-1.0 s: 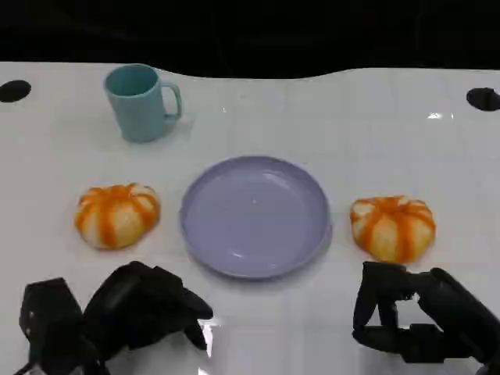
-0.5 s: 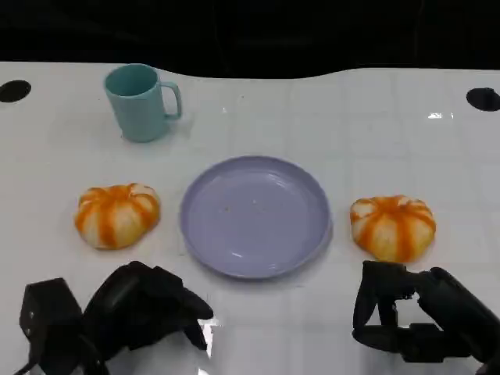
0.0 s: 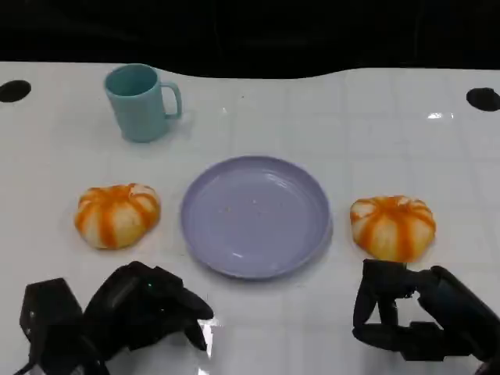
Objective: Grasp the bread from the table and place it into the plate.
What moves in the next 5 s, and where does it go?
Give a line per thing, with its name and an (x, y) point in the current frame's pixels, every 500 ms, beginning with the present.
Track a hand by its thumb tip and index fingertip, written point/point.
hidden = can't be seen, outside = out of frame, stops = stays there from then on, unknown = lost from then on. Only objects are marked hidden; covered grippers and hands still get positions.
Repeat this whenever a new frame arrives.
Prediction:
orange-striped bread bun: (393, 228) (393, 228) (393, 228) (393, 228) (393, 228) (393, 226) (393, 222) (389, 211) (355, 197) (298, 201) (267, 211)
right black robot hand: (354, 332)/(357, 325) (365, 307)/(343, 270) (385, 288)/(354, 210) (398, 272)/(369, 184) (390, 272)/(363, 192) (386, 267)/(363, 198) (384, 258)/(368, 204) (379, 246)/(368, 200) (350, 236)/(336, 189) (302, 242)/(279, 195) (272, 247)/(245, 200)

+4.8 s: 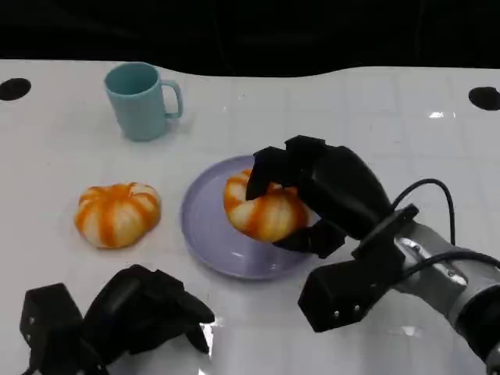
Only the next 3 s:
orange-striped bread bun: (267, 205) (266, 220) (262, 238) stops
right black robot hand: (274, 244)/(248, 198) (270, 253)/(241, 204) (289, 249)/(255, 187) (310, 273)/(281, 206) (334, 300)/(314, 259) (350, 320)/(347, 313) (355, 326)/(362, 323)

